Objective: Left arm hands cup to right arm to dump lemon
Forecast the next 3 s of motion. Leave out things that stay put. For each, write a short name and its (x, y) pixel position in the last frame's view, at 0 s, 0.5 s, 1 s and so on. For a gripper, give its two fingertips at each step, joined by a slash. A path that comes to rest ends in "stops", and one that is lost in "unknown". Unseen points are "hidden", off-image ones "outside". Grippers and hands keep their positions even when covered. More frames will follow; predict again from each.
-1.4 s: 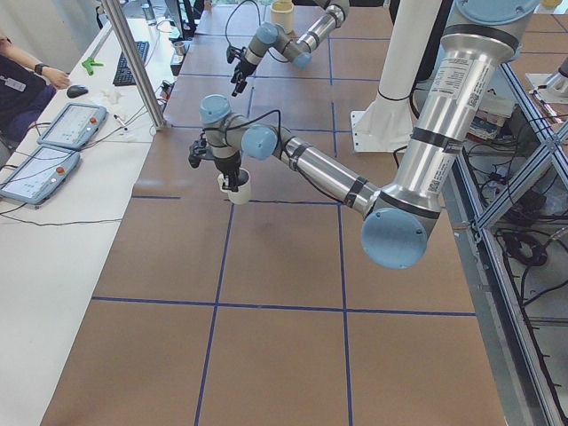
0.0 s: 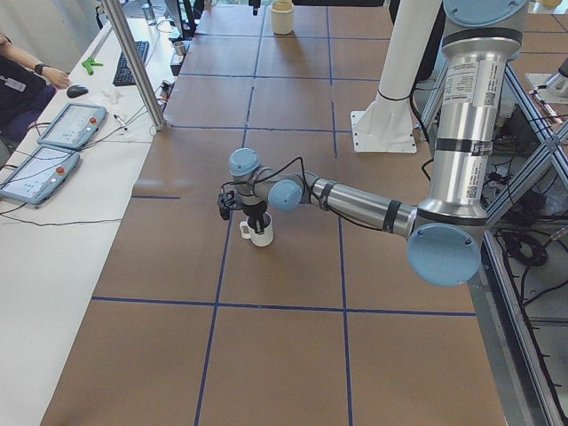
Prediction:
robot's left gripper: (261, 233)/(261, 231) (258, 236)/(258, 219) (241, 259)/(248, 234) (255, 301)/(261, 270) (269, 308)/(273, 276) (277, 311)/(280, 279) (278, 311)/(282, 279)
robot's right gripper: (256, 18)/(251, 9) (258, 16)/(254, 7) (270, 6)/outside (286, 1)/outside (292, 2)/outside stops

